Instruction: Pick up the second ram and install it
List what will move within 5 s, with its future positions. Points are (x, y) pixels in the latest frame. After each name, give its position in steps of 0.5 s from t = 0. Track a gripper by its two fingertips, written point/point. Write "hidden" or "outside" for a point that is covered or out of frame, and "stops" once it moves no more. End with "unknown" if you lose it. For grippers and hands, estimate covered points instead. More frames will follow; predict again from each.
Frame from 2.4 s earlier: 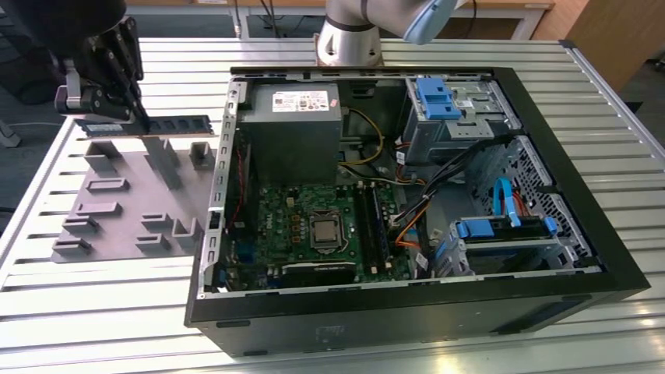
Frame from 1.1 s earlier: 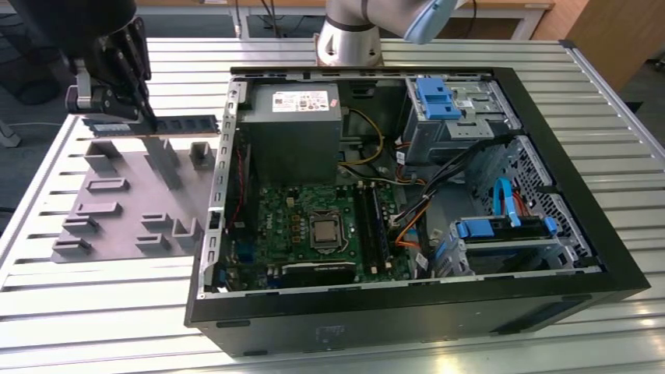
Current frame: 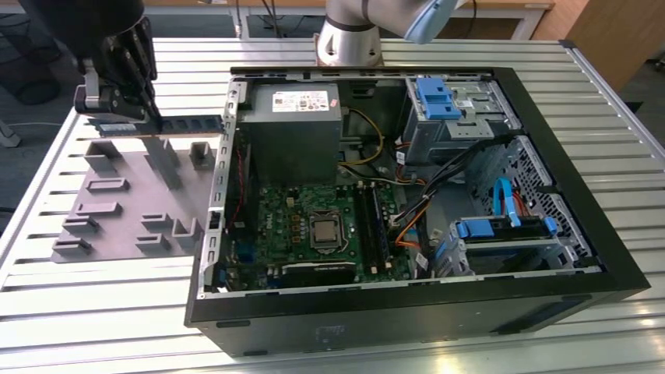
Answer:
blue RAM stick: (157, 126) (161, 126) (163, 126) (166, 126) (168, 126) (171, 126) (175, 126) (178, 125) (181, 125) (184, 125) (188, 125)
gripper: (156, 133)/(155, 135) (159, 133)/(159, 135) (162, 133)/(162, 135) (165, 132)/(165, 135) (168, 132)/(167, 135) (171, 132)/(170, 135) (173, 132)/(173, 135) (176, 132)/(176, 135) (179, 132)/(178, 135) (182, 132)/(182, 135) (186, 132)/(185, 135)

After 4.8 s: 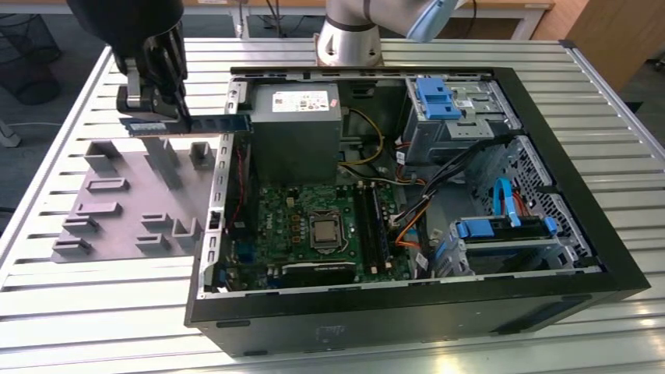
blue RAM stick: (186, 125) (191, 125) (195, 125) (199, 125) (202, 125) (206, 125) (210, 125) (214, 125) (217, 125) (221, 125) (225, 125)
gripper: (184, 132)/(183, 135) (188, 132)/(188, 135) (192, 132)/(192, 135) (196, 132)/(195, 135) (200, 132)/(199, 134) (203, 132)/(203, 134) (207, 132)/(206, 134) (210, 132)/(210, 134) (214, 132)/(213, 134) (217, 131)/(217, 134) (221, 131)/(220, 134)

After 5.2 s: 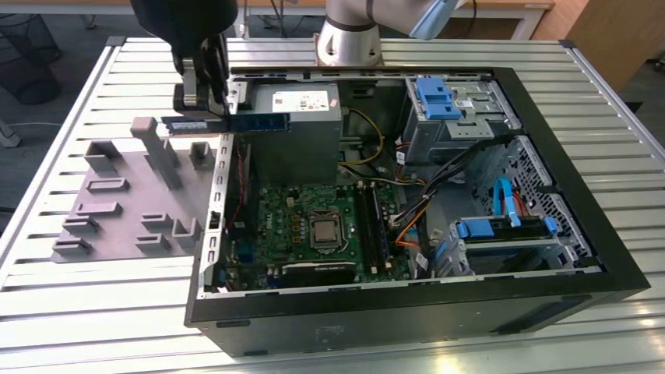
blue RAM stick: (226, 125) (231, 124) (236, 124) (242, 124) (249, 124) (256, 124) (265, 123) (274, 123) (289, 122) (303, 122) (318, 122)
gripper: (222, 131)/(222, 134) (226, 131)/(225, 134) (230, 131)/(230, 134) (236, 131)/(235, 134) (242, 131)/(242, 134) (249, 131)/(249, 133) (256, 131)/(256, 133) (265, 130)/(265, 133) (279, 130)/(279, 133) (293, 130)/(293, 132) (308, 129)/(308, 132)

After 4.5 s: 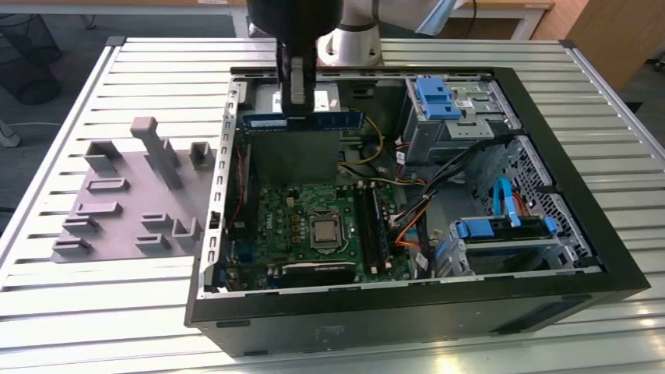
blue RAM stick: (303, 122) (318, 122) (334, 122) (348, 121) (360, 121) (365, 121) (369, 121) stops
gripper: (293, 130)/(293, 132) (308, 129)/(308, 132) (322, 129)/(322, 132) (336, 129)/(336, 131) (350, 129)/(350, 131) (359, 128)/(360, 131) stops

